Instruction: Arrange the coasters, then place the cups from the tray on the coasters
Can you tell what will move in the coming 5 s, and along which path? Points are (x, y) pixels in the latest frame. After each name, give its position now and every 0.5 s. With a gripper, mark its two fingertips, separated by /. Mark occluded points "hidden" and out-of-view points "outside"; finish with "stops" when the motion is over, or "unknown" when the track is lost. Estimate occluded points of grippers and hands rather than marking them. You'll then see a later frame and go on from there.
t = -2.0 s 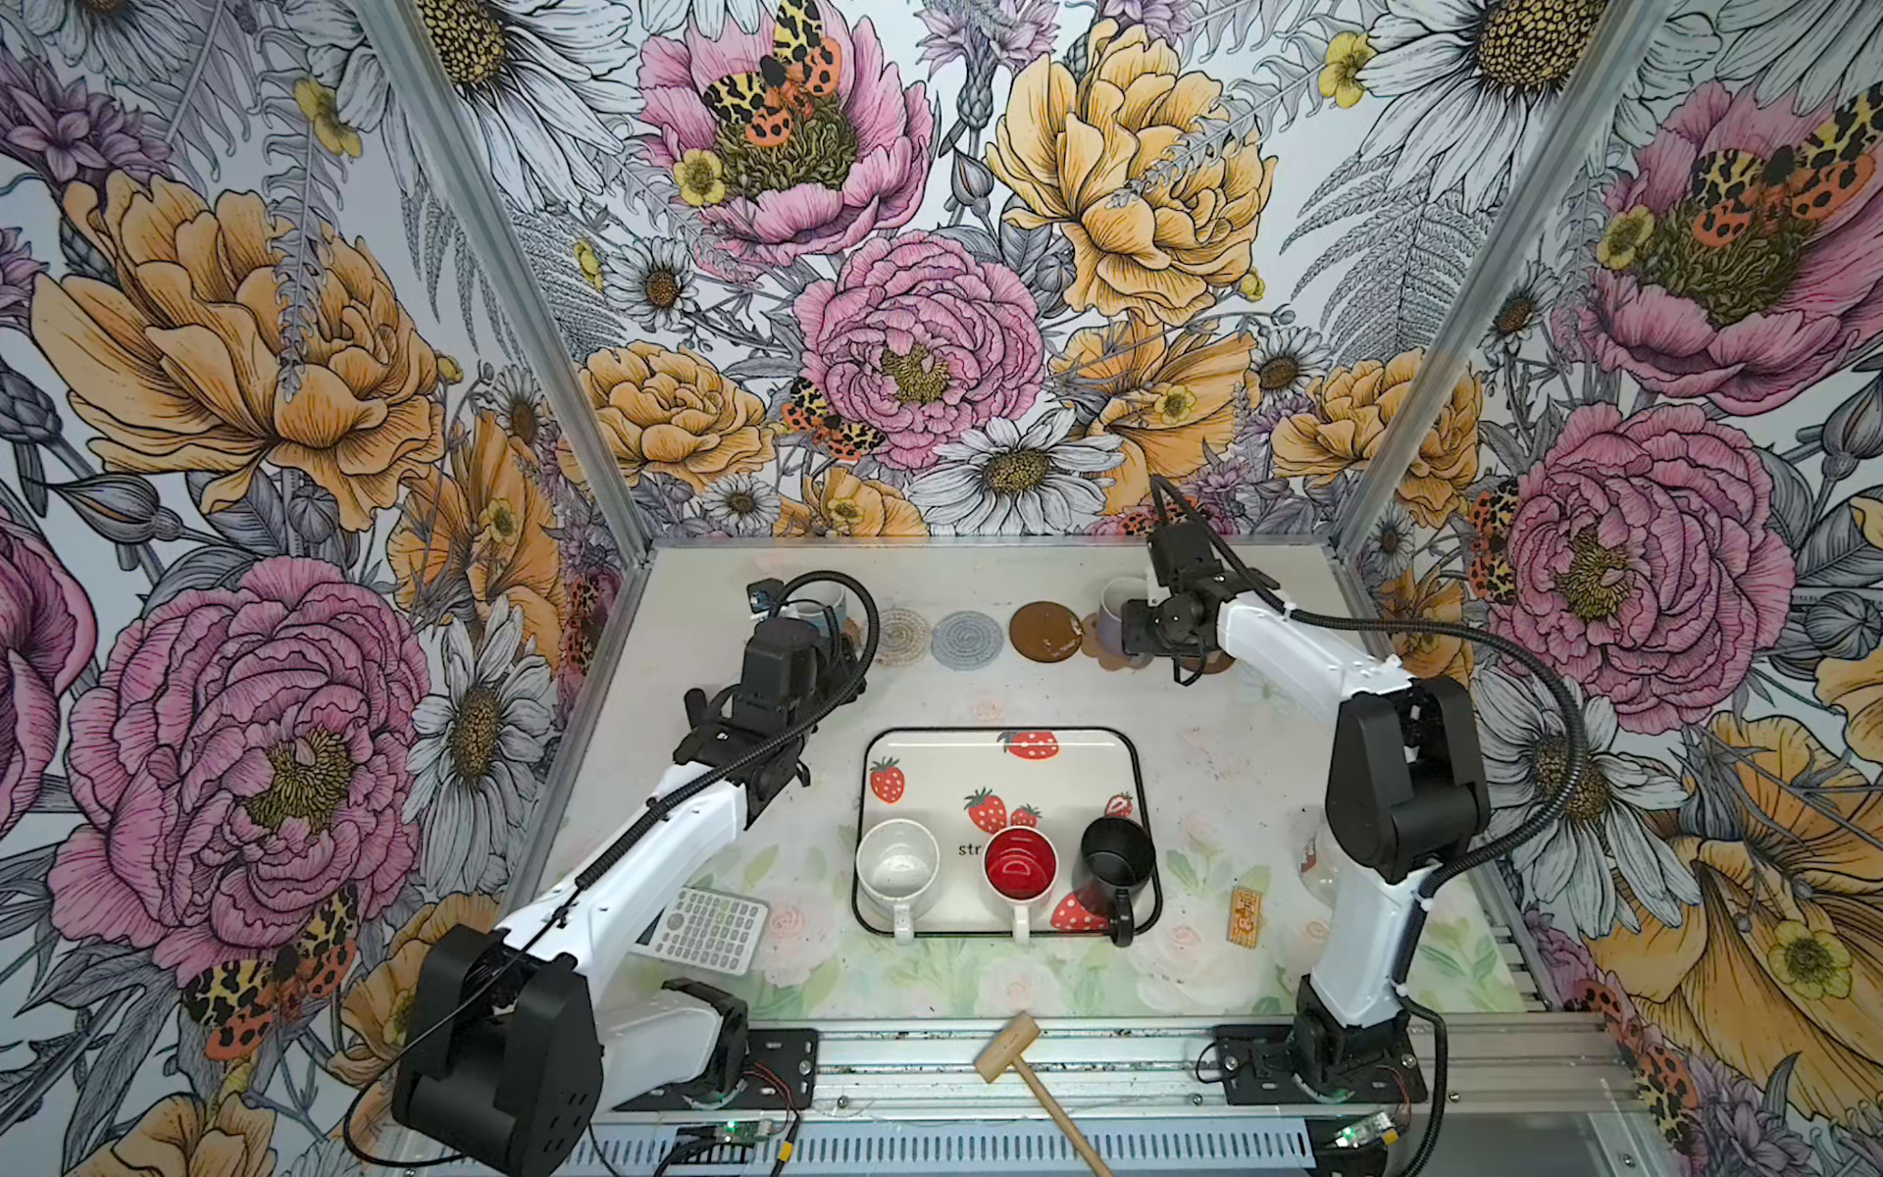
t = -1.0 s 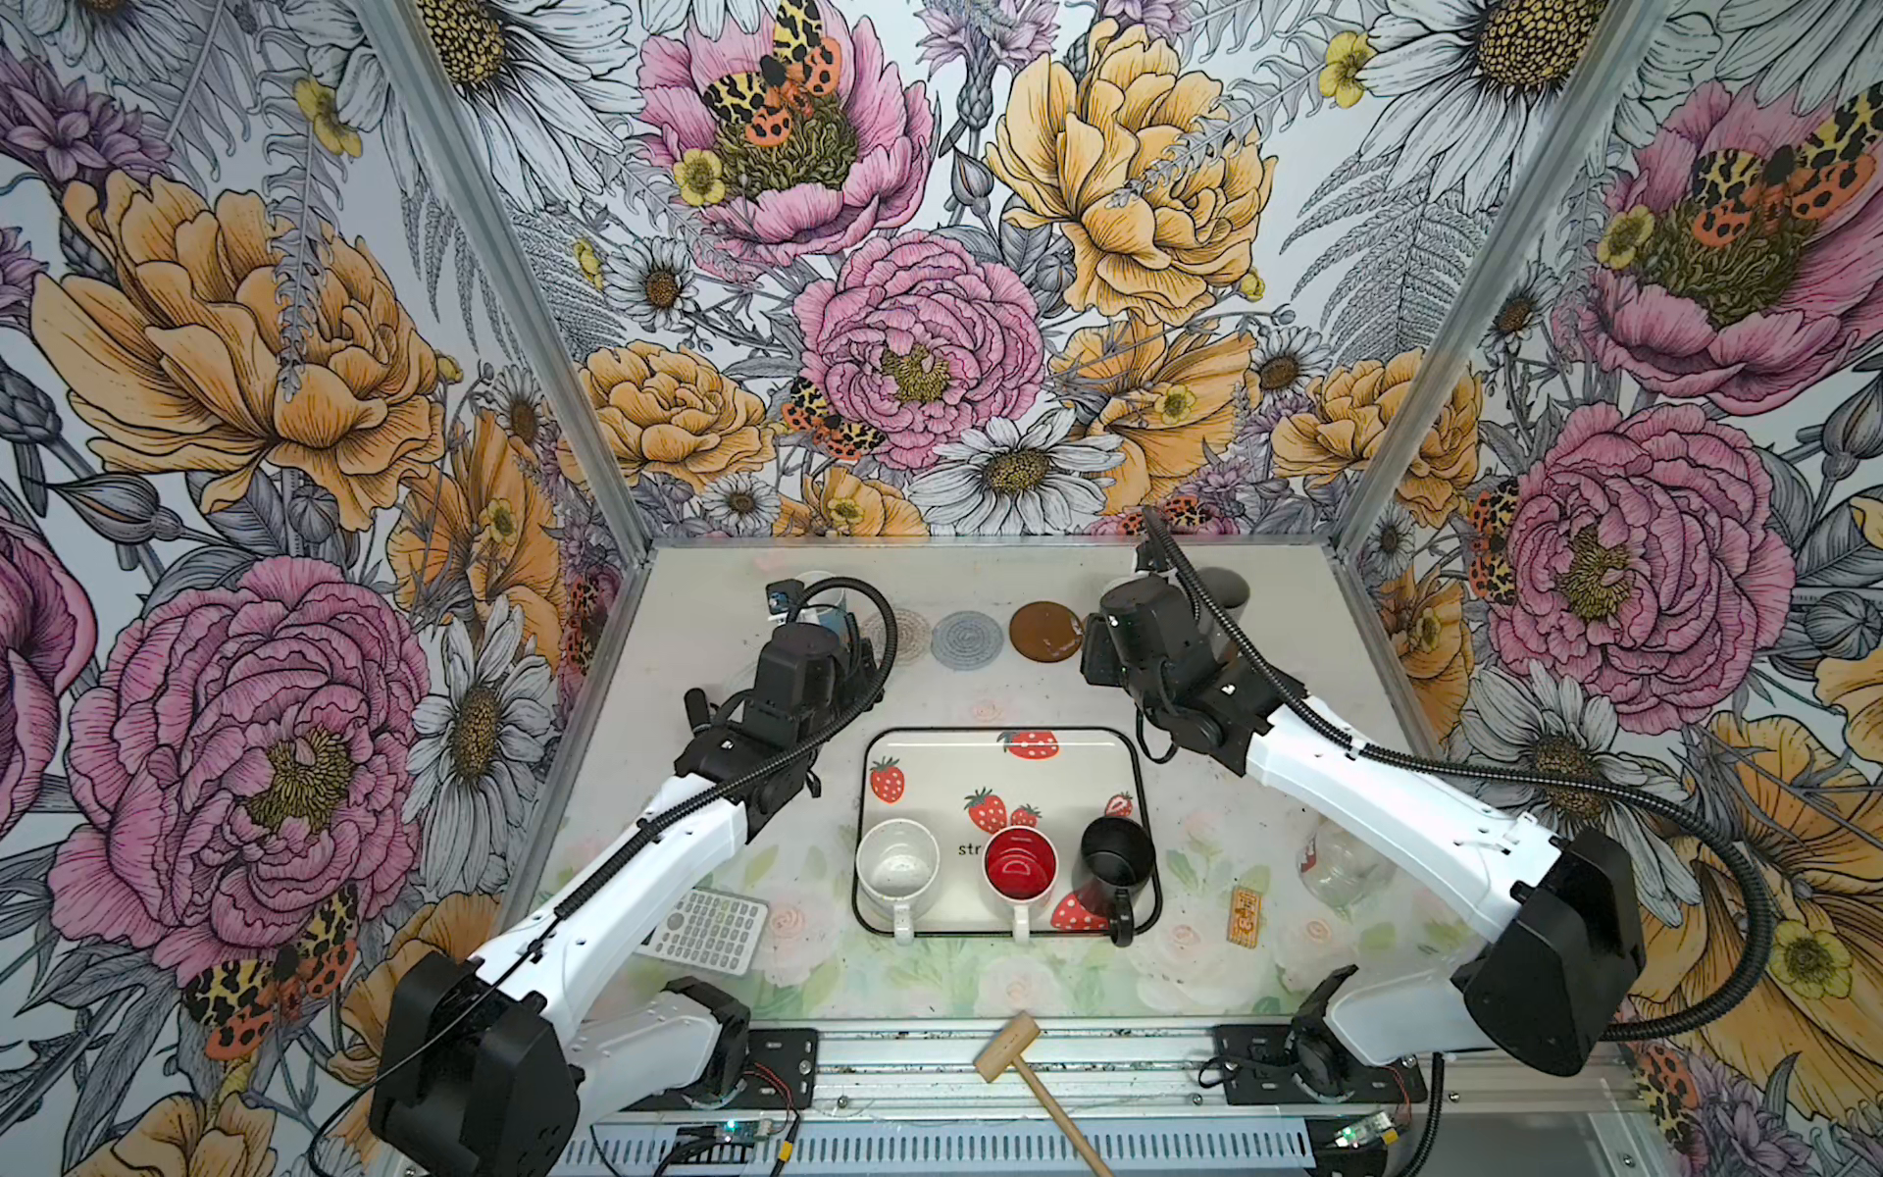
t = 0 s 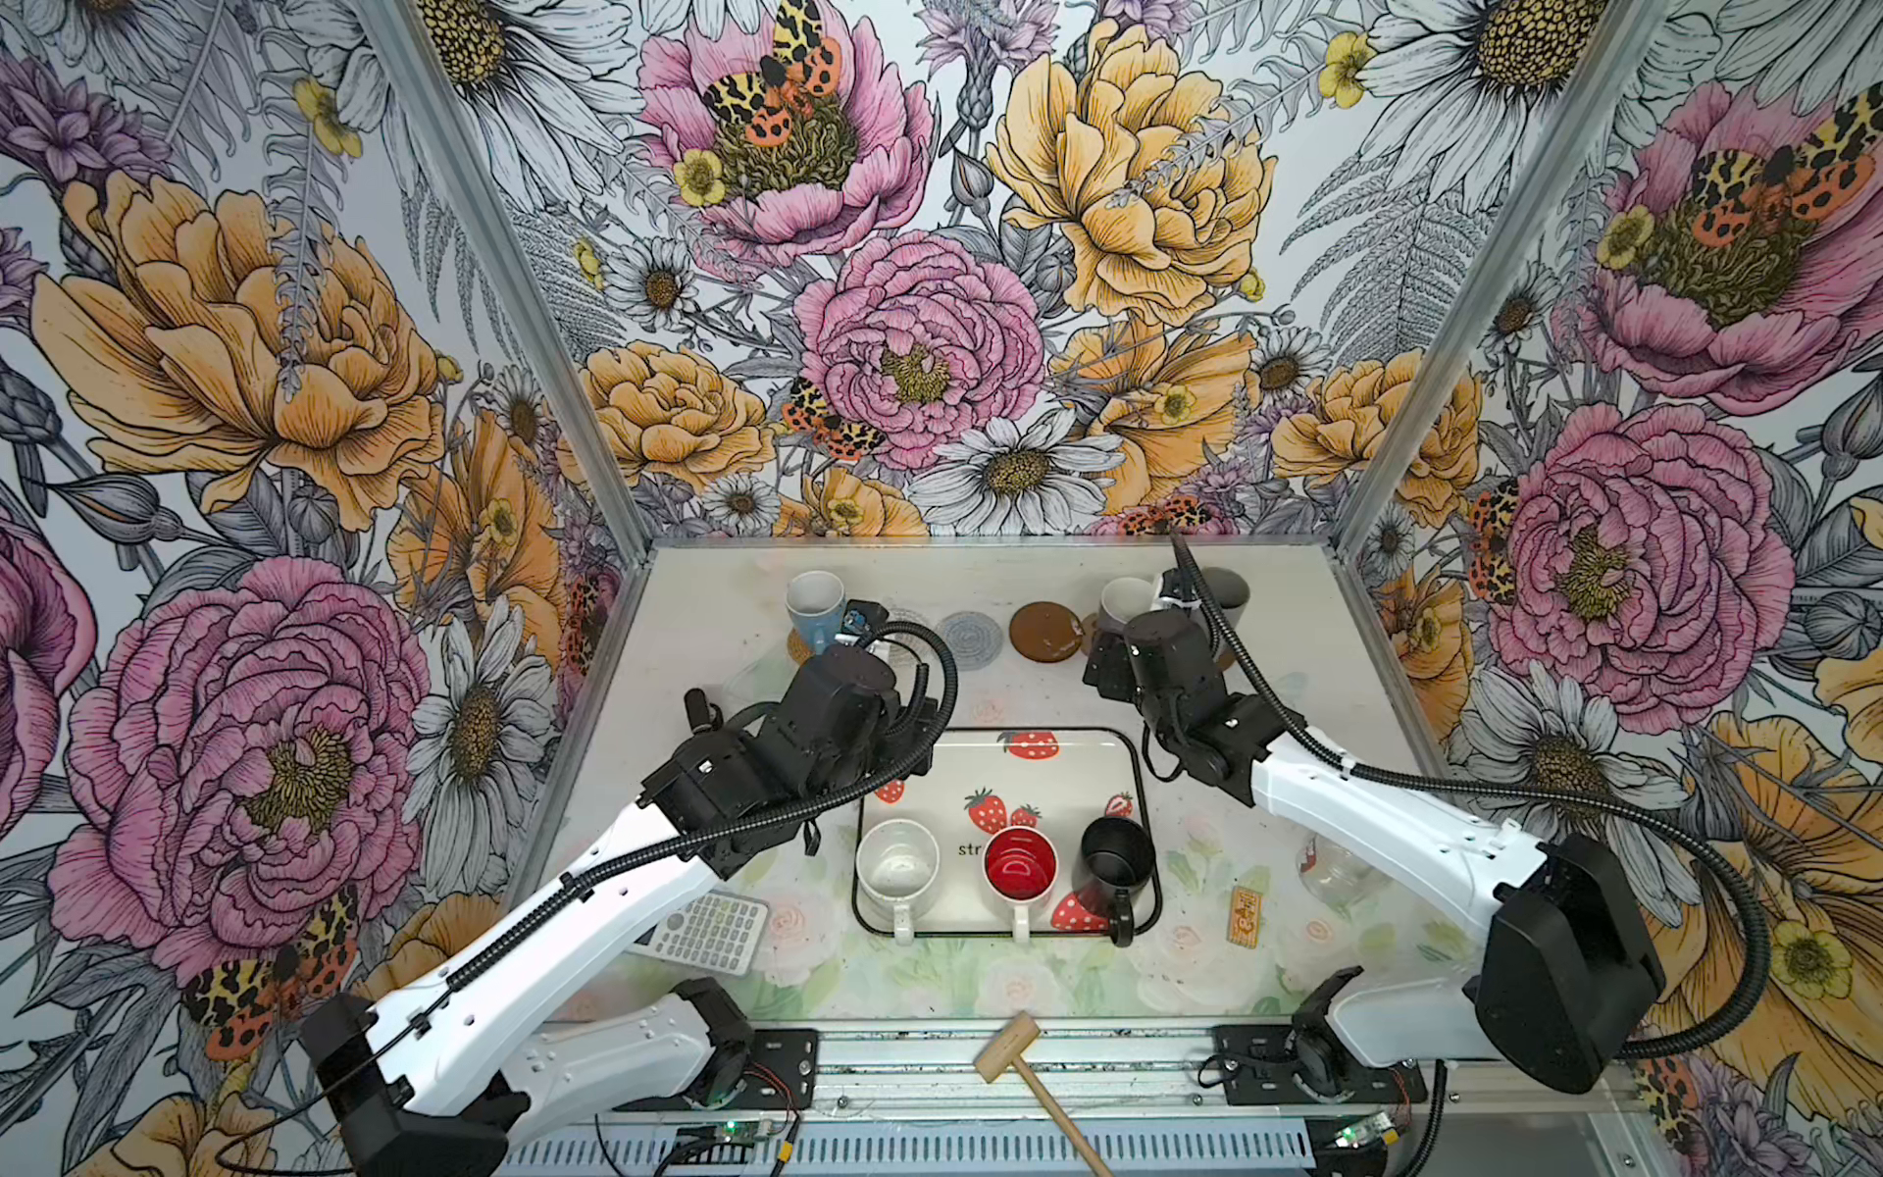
left gripper: (874, 662)/(924, 671) (886, 762)/(938, 774) (880, 853)/(933, 865) (877, 888)/(927, 898) (877, 899)/(927, 907) (880, 907)/(926, 913) (884, 910)/(922, 915) (893, 912)/(914, 915) (894, 912)/(912, 915) (894, 907)/(912, 910) (898, 890)/(915, 893)

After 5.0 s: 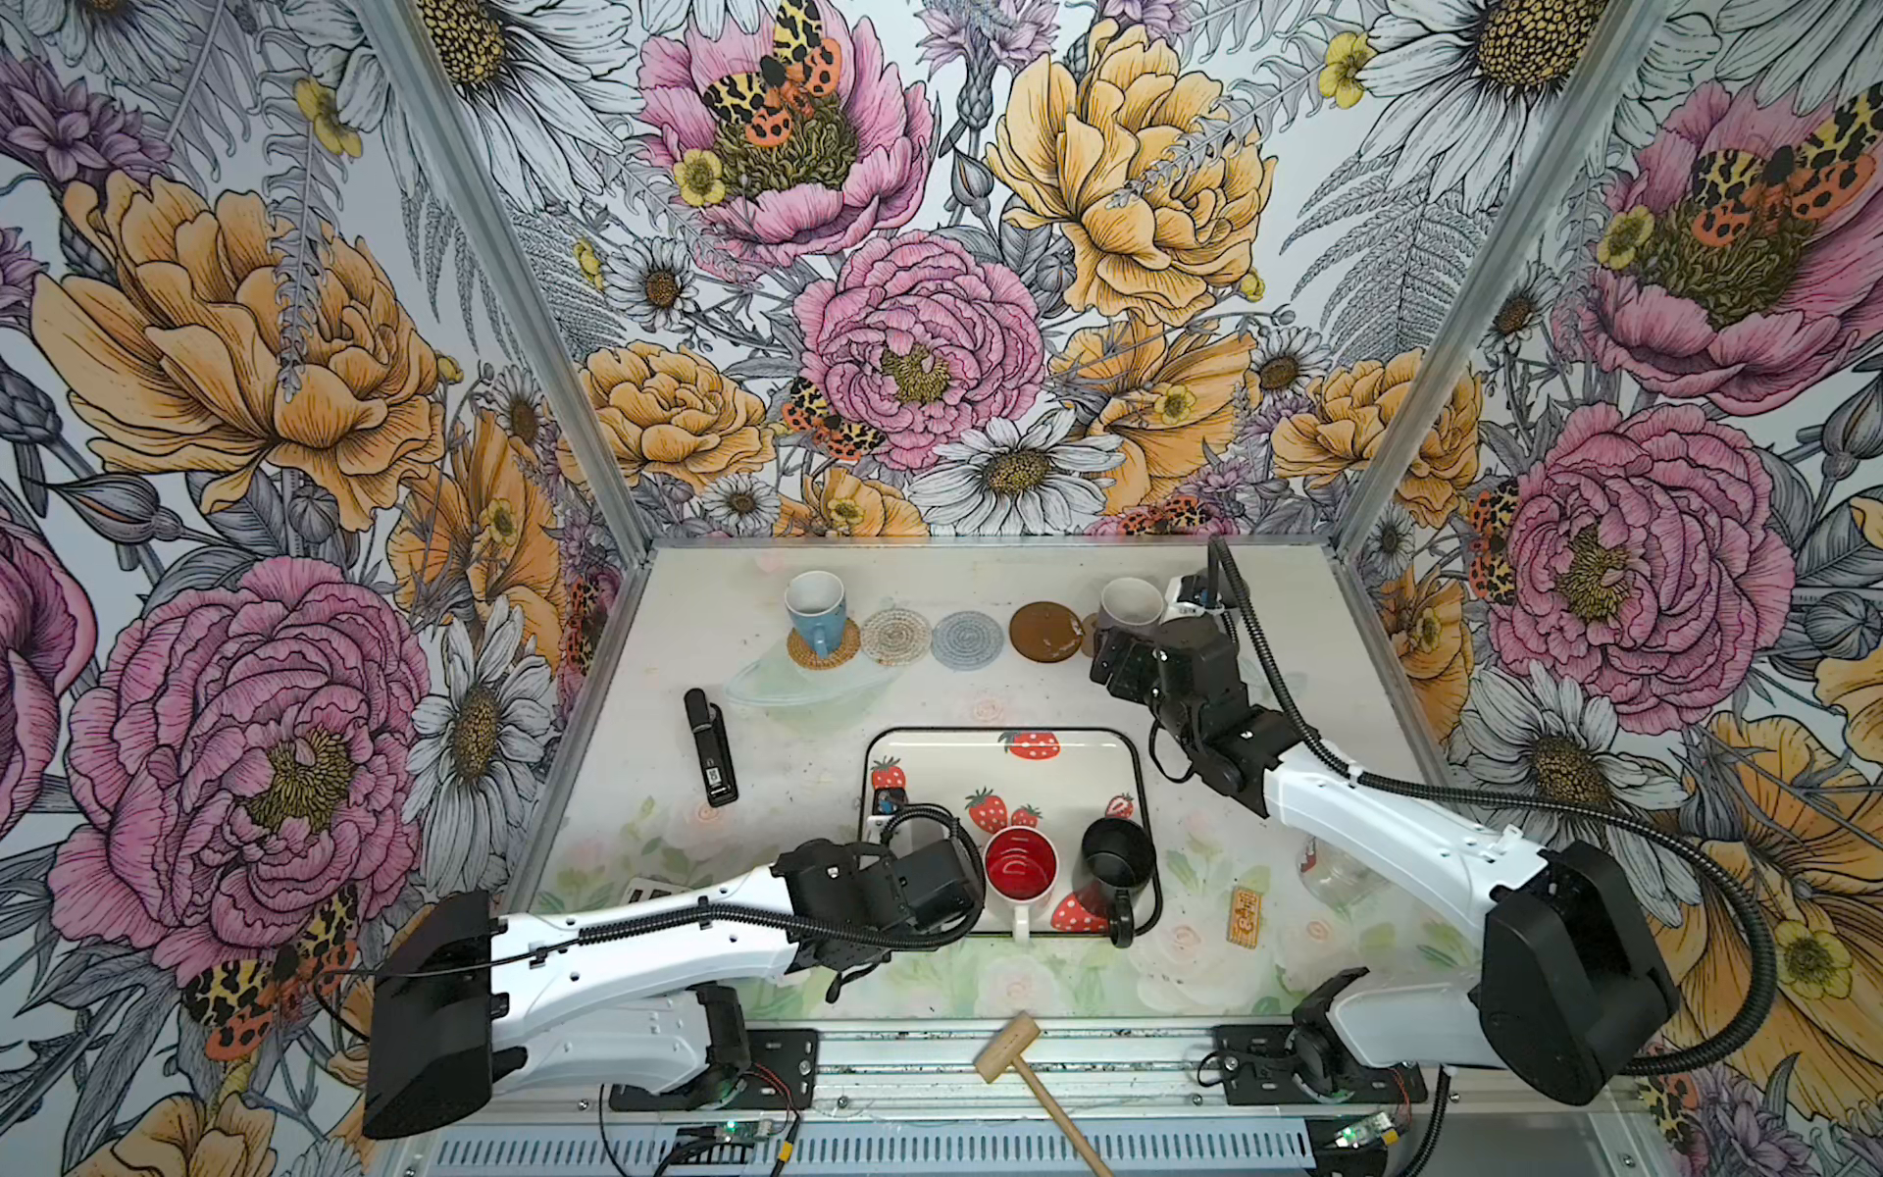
white mug: (906, 847) (912, 818) (918, 768) (914, 717) (906, 656) hidden hidden hidden hidden hidden hidden
left gripper: (897, 892)/(915, 895) (902, 862)/(920, 865) (906, 808)/(923, 811) (902, 756)/(920, 759) (897, 687)/(915, 690) (896, 637)/(914, 639) stops

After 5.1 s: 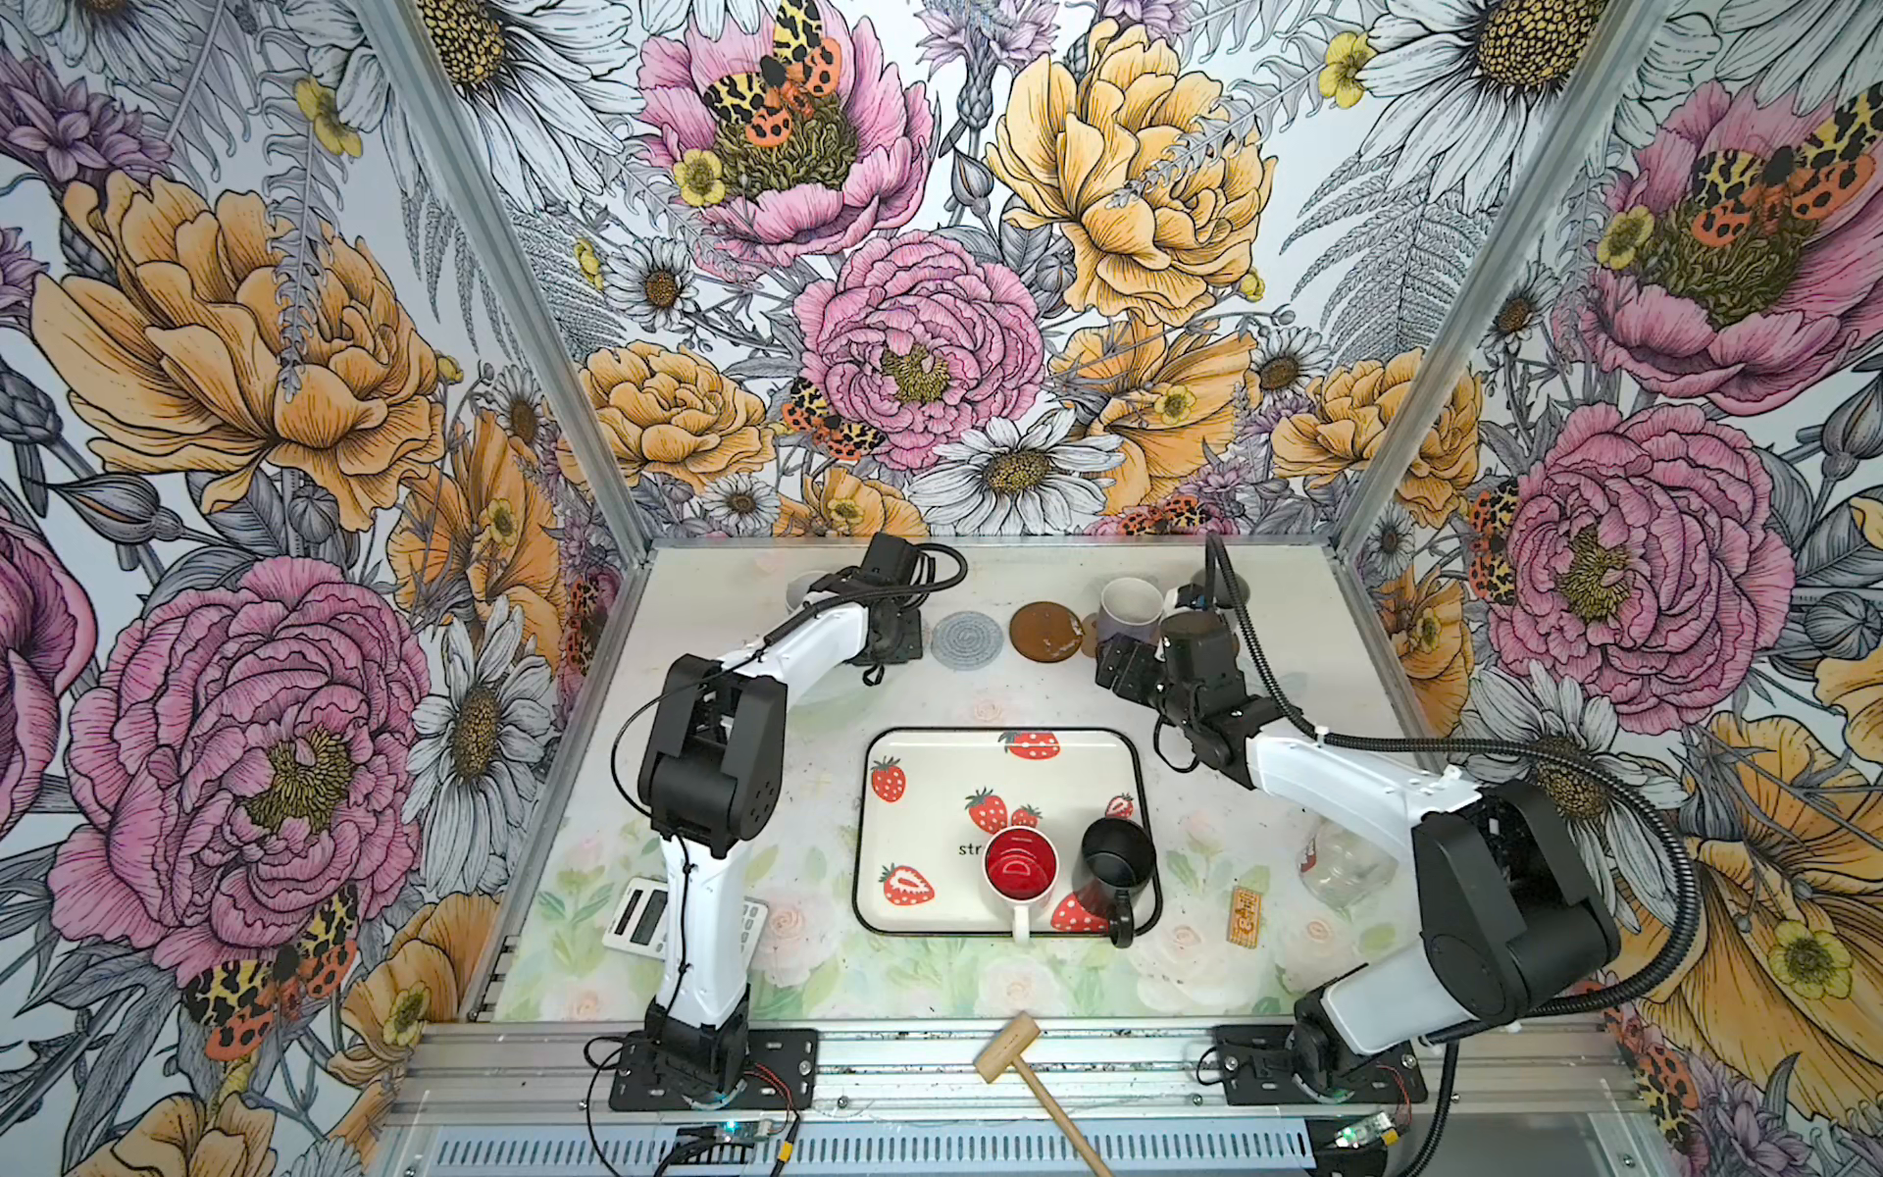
left gripper: (883, 636)/(900, 639) (880, 633)/(906, 636) (874, 632)/(912, 635) (874, 625)/(913, 628) (876, 606)/(915, 611) (936, 542)/(974, 549) (894, 601)/(935, 612) (884, 622)/(922, 641) (876, 624)/(917, 642) stops
right gripper: (1097, 674)/(1115, 641) (1097, 674)/(1115, 641) (1097, 674)/(1115, 641) (1097, 674)/(1116, 642) (1097, 676)/(1118, 644) (1099, 663)/(1116, 628) (1080, 680)/(1084, 645) (1064, 777)/(1070, 739) (1075, 864)/(1096, 828) (1085, 921)/(1118, 891) (1083, 937)/(1121, 910)

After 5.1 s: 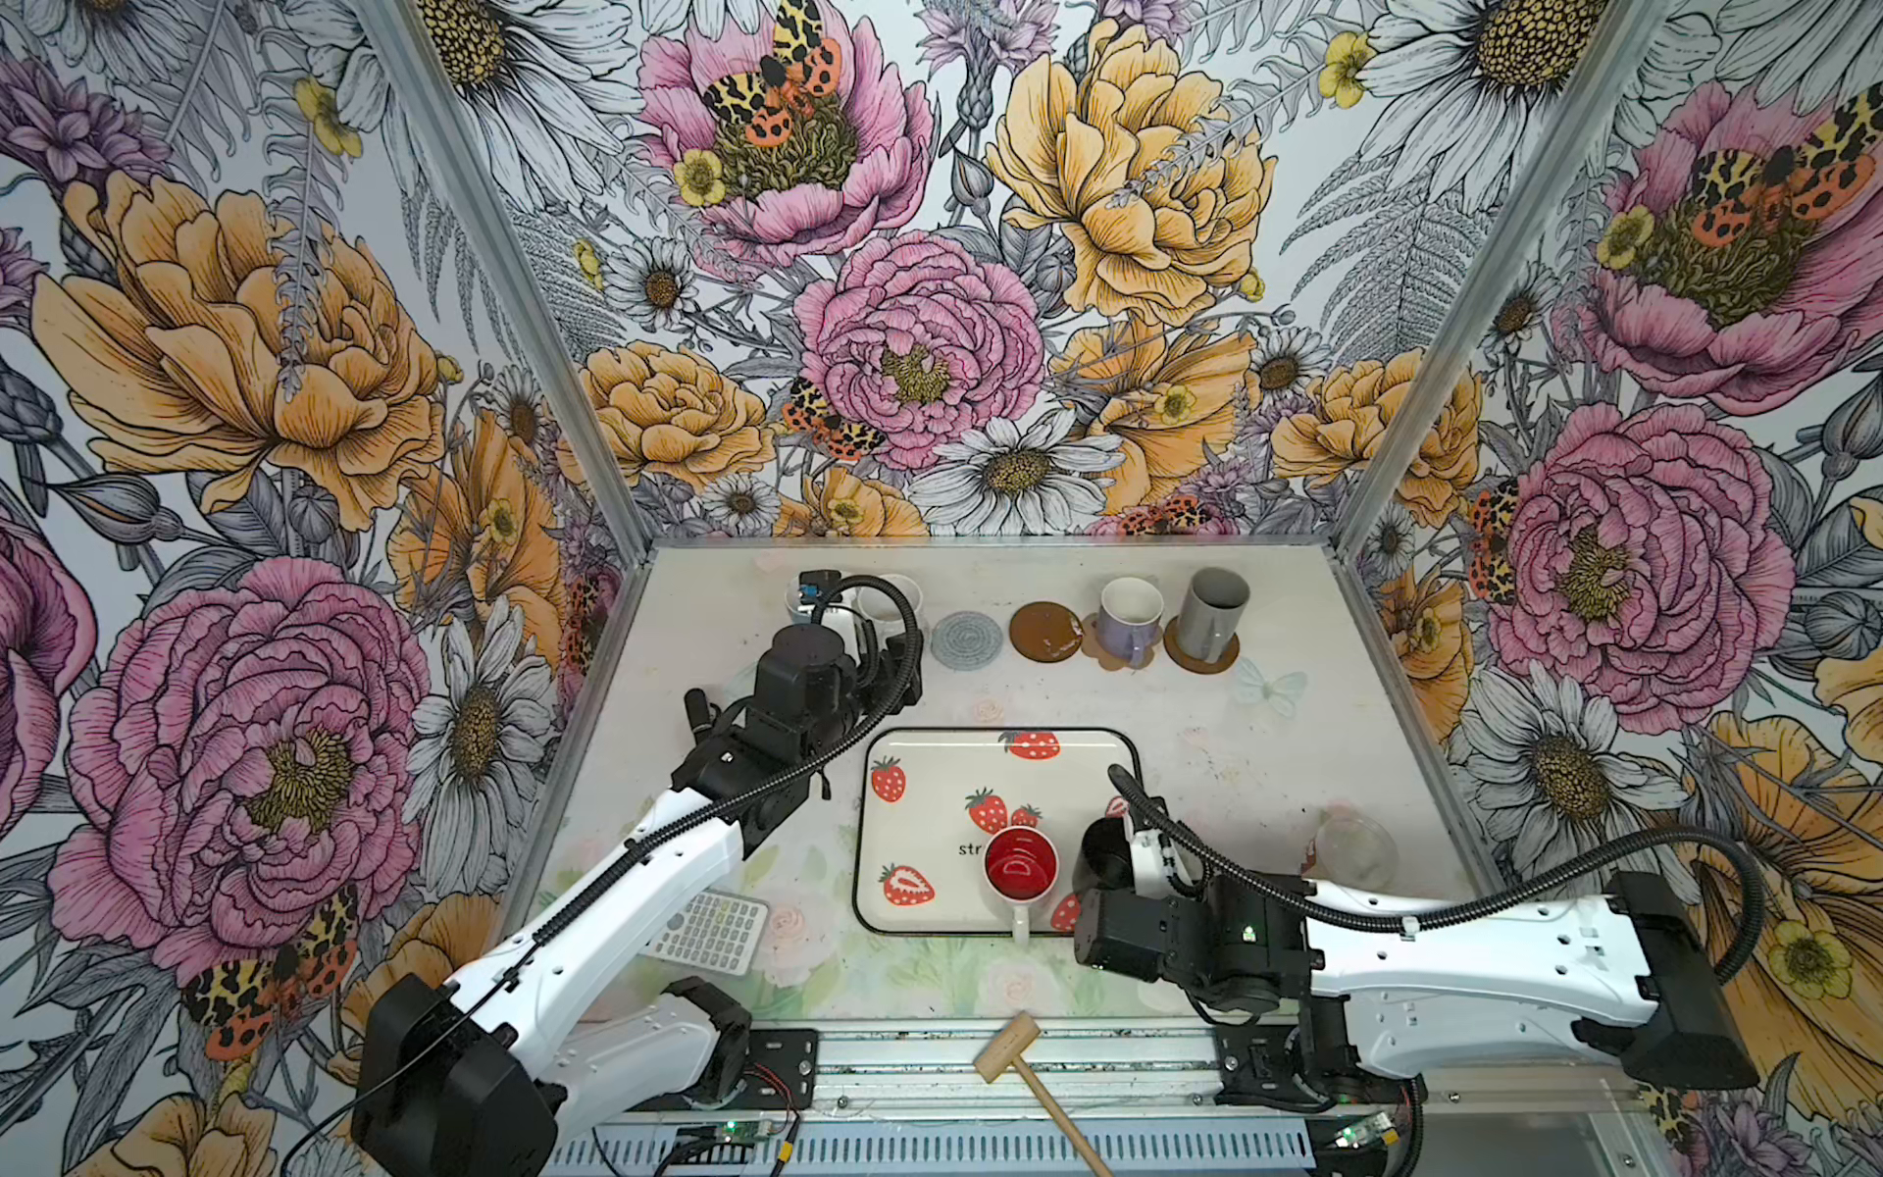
black mug: (1115, 868) (1115, 868) (1115, 868) (1115, 867) (1112, 862) (1109, 856) (1106, 832) (1102, 782) (1083, 718) (1075, 650) (1065, 606)
right gripper: (1083, 939)/(1121, 912) (1089, 936)/(1127, 912) (1100, 930)/(1135, 912) (1109, 923)/(1132, 912) (1109, 917)/(1127, 909) (1109, 912)/(1127, 903) (1108, 886)/(1126, 878) (1103, 831)/(1120, 822) (1083, 762)/(1100, 753) (1075, 689)/(1093, 682) (1065, 639)/(1083, 633)

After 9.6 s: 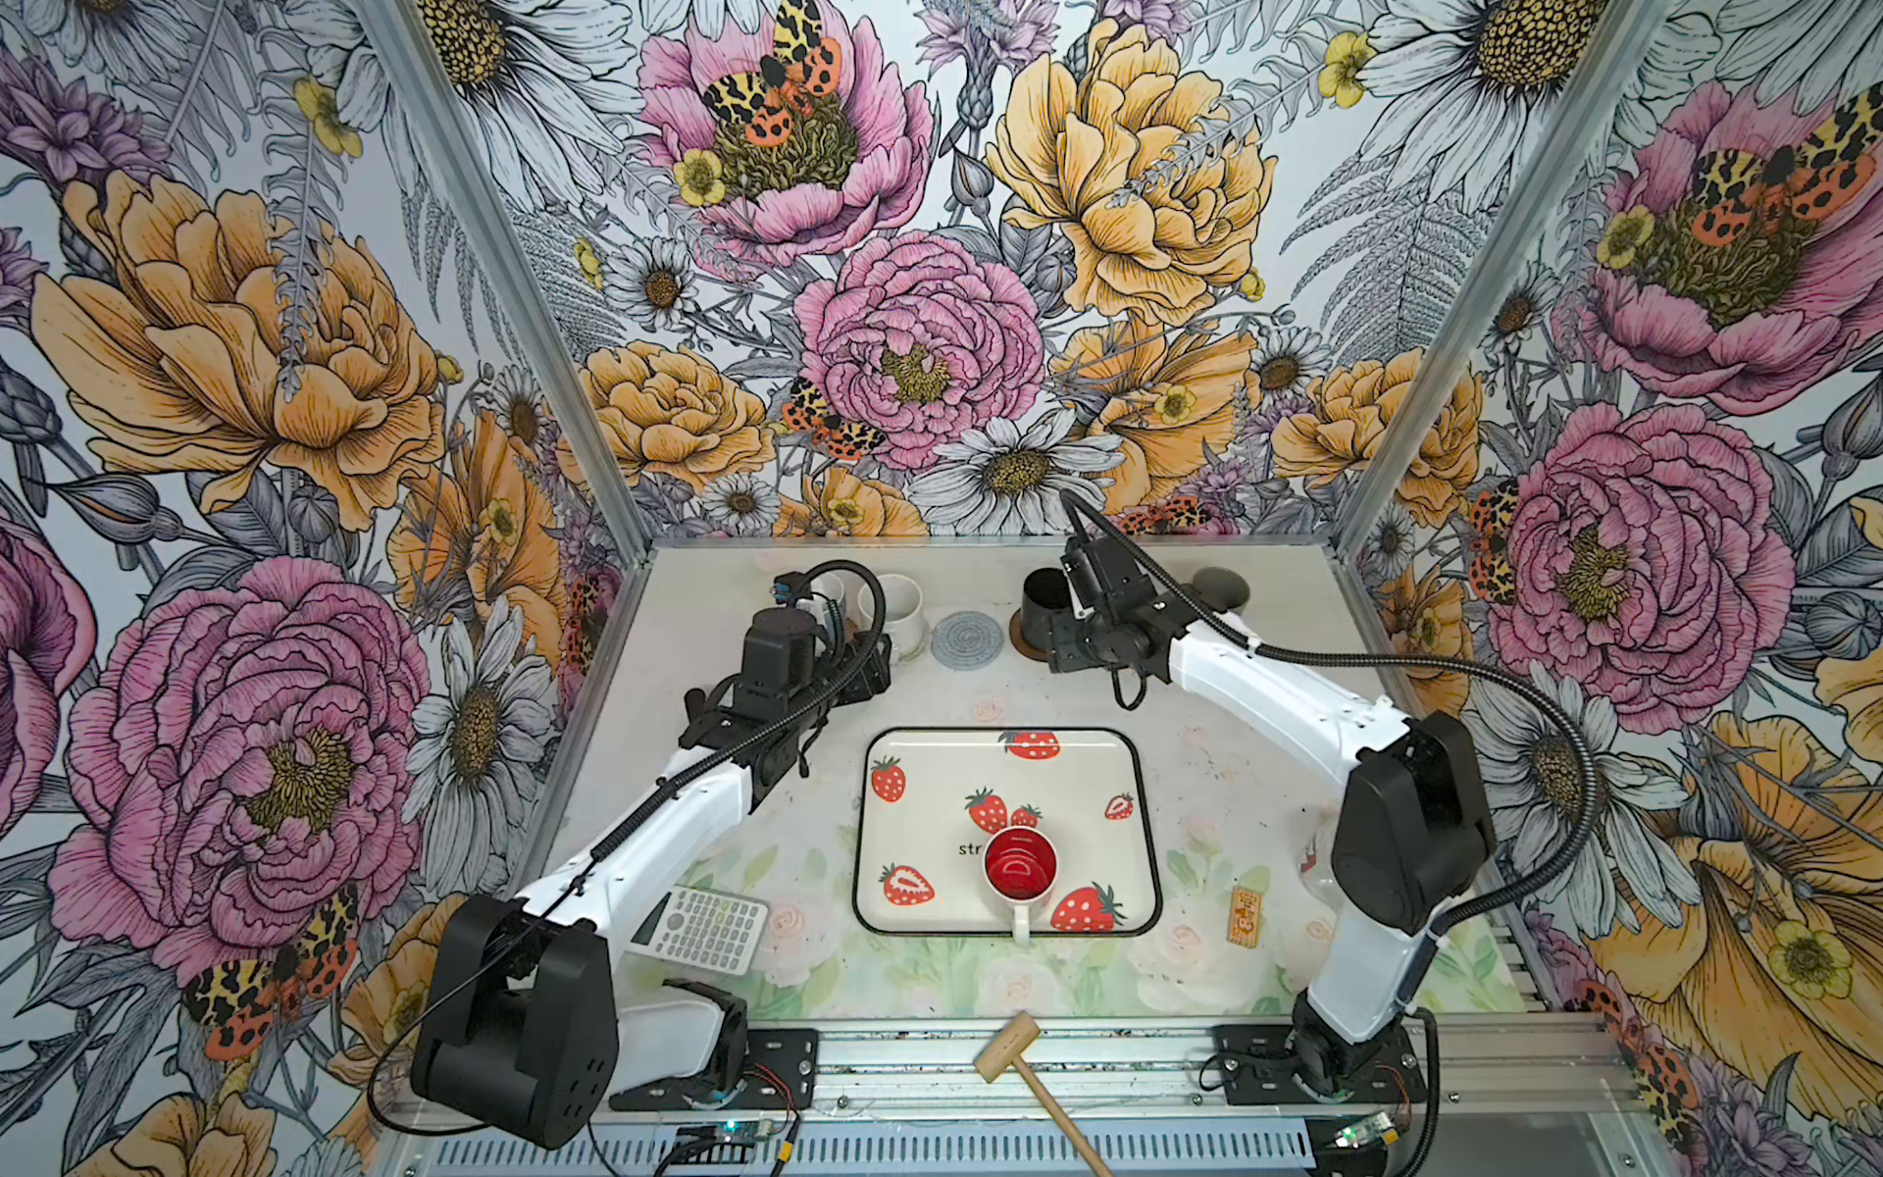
left gripper: (835, 606)/(880, 639) (873, 628)/(923, 651) (910, 649)/(965, 663) (953, 720)/(1007, 737) (997, 804)/(1048, 827) (1012, 880)/(1059, 903) (1006, 906)/(1051, 928) (1003, 910)/(1042, 927) (1008, 911)/(1034, 922) (1010, 908)/(1027, 917) (1002, 889)/(1019, 898)
right gripper: (1056, 650)/(1089, 630) (1076, 661)/(1103, 635) (1096, 672)/(1118, 640) (1108, 676)/(1127, 643) (1116, 679)/(1134, 644) (1109, 683)/(1129, 648) (1104, 687)/(1125, 652) stops

